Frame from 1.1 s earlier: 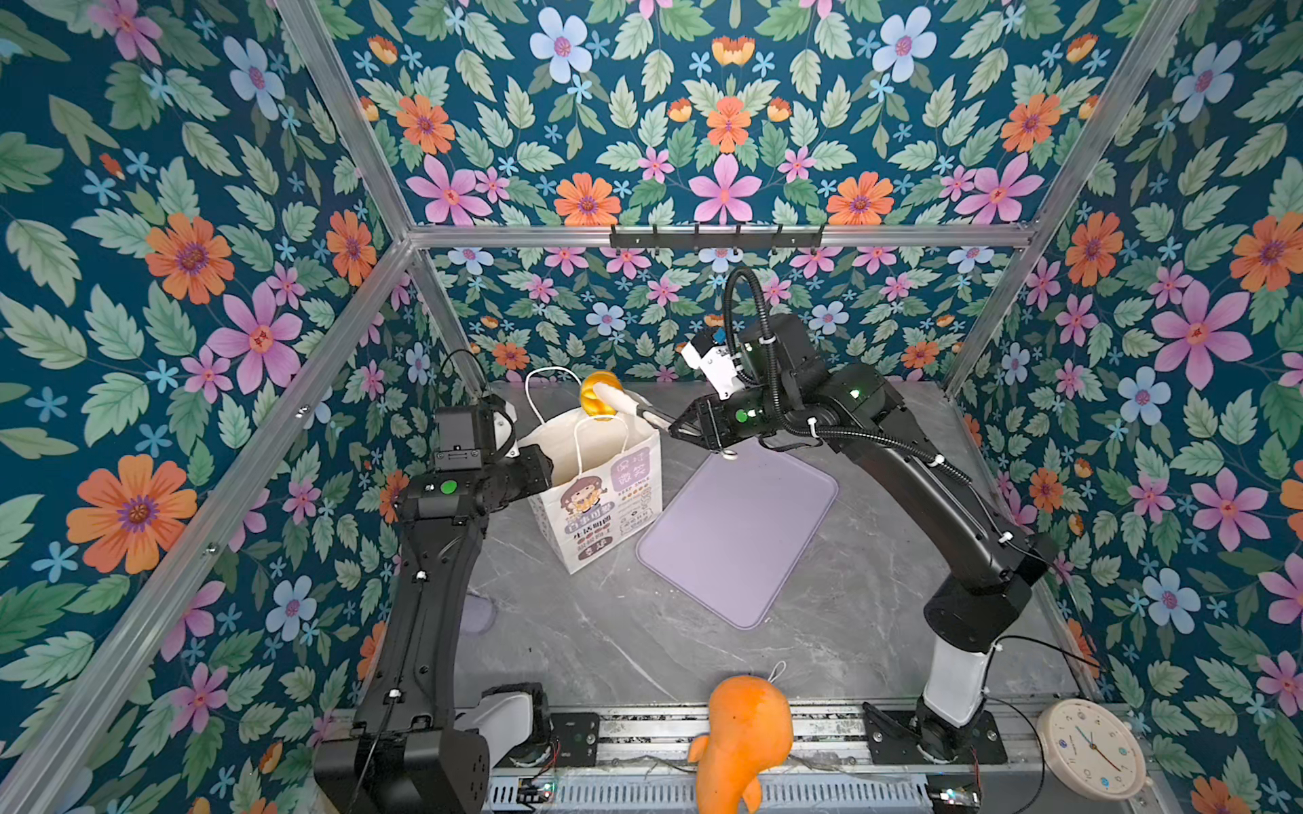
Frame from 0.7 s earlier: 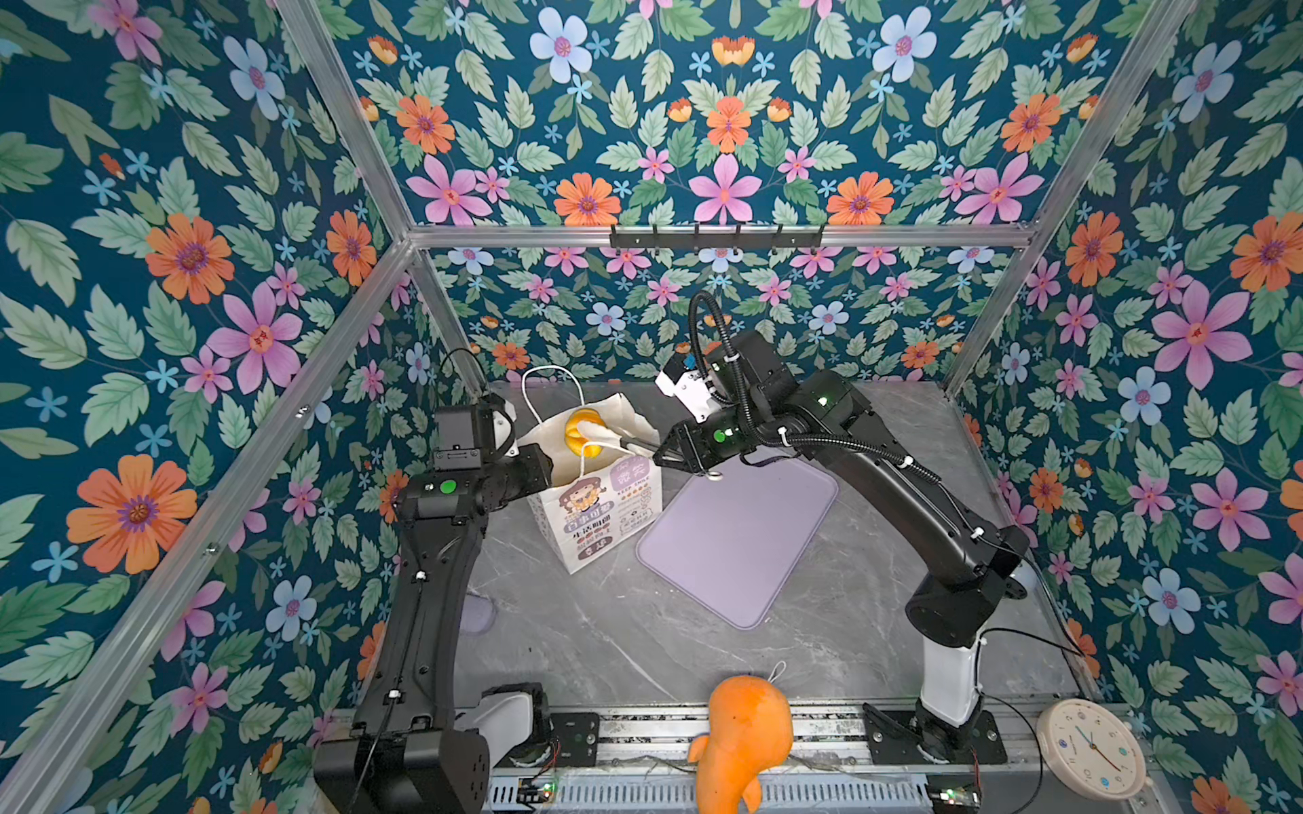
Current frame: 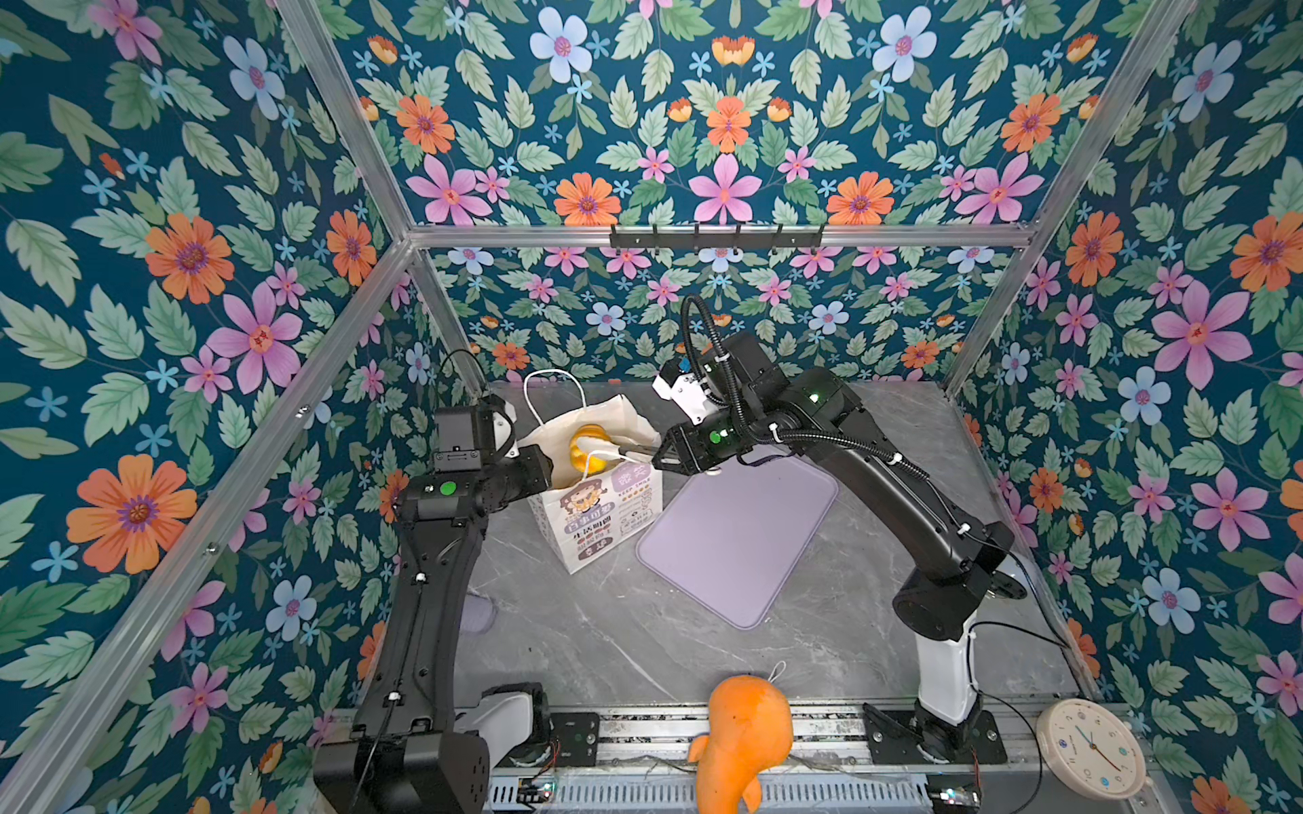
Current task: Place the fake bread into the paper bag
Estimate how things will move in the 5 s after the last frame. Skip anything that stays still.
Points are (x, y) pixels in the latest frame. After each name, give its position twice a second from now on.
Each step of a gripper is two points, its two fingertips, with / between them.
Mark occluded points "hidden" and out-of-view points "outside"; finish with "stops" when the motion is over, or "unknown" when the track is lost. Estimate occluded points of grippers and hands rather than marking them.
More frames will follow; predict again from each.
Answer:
metal tongs with white tips: (627, 454) (627, 454) (623, 452) (621, 450) (632, 433) (702, 413) (824, 430) (868, 479) (871, 507) (868, 514) (859, 510)
left gripper: (550, 462)/(550, 472) (550, 462)/(550, 472) (550, 462)/(550, 472) (550, 462)/(550, 472) (551, 462)/(551, 472) (552, 449)/(552, 462) (545, 418)/(547, 439) (530, 409)/(535, 436) (533, 429)/(539, 458) stops
right gripper: (651, 464)/(660, 454) (651, 464)/(660, 454) (650, 462)/(658, 452) (647, 464)/(658, 448) (660, 450)/(670, 435) (730, 435)/(741, 423) (842, 458)/(856, 447) (872, 503)/(889, 496) (868, 525)/(888, 518) (858, 531)/(881, 529) (851, 528)/(873, 526)

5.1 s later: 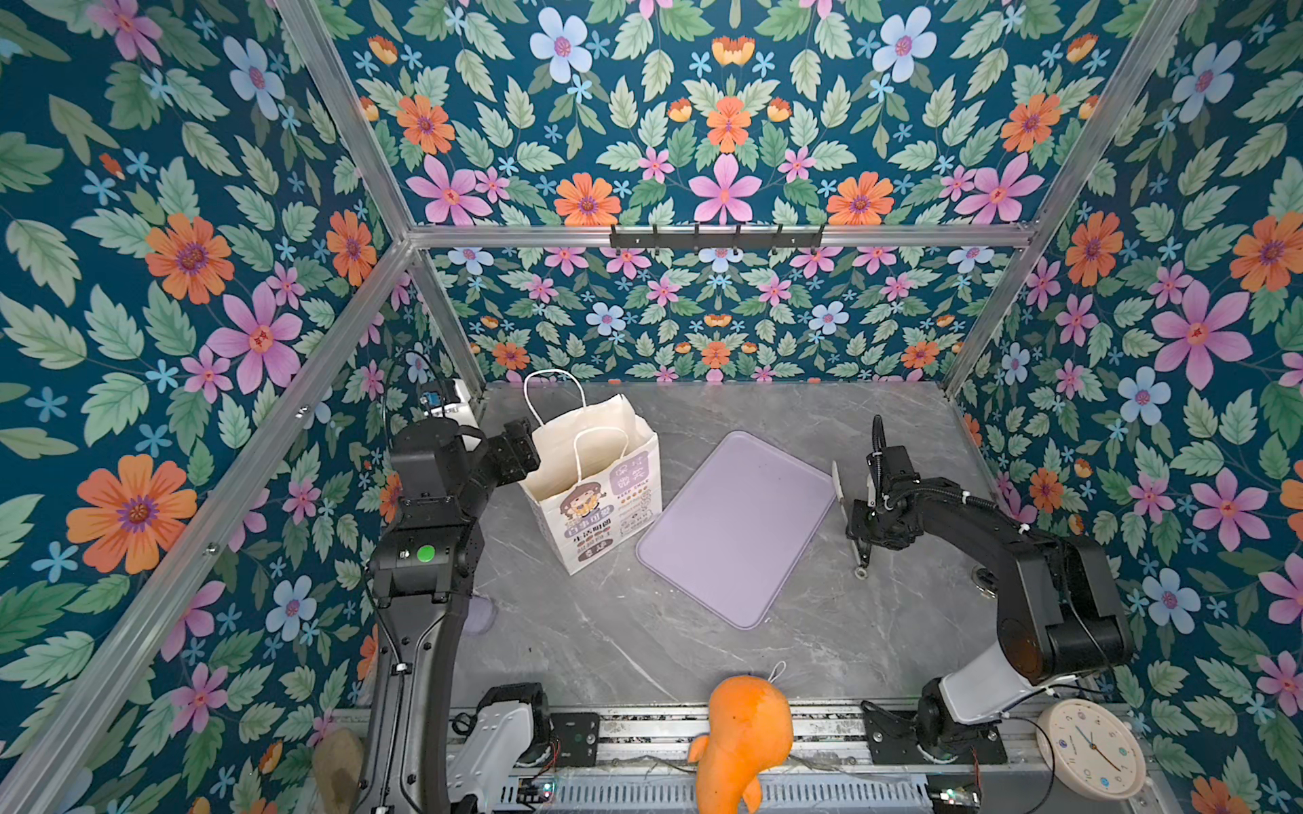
white printed paper bag: (590, 482) (590, 482) (590, 482) (590, 482) (590, 482) (590, 482) (590, 482) (596, 477) (609, 464) stops
left gripper: (529, 429)/(537, 460) (523, 415)/(531, 448) (522, 418)/(531, 451) (492, 430)/(507, 462) (456, 473)/(478, 497) (482, 518)/(507, 541) (518, 514)/(542, 545) (534, 502)/(554, 537) (550, 490)/(564, 527) stops
right gripper: (849, 527)/(871, 525) (857, 525)/(882, 523) (861, 516)/(893, 512) (864, 490)/(891, 479) (871, 480)/(886, 461) (876, 503)/(894, 482) (877, 517)/(897, 494) (872, 526)/(891, 501) stops

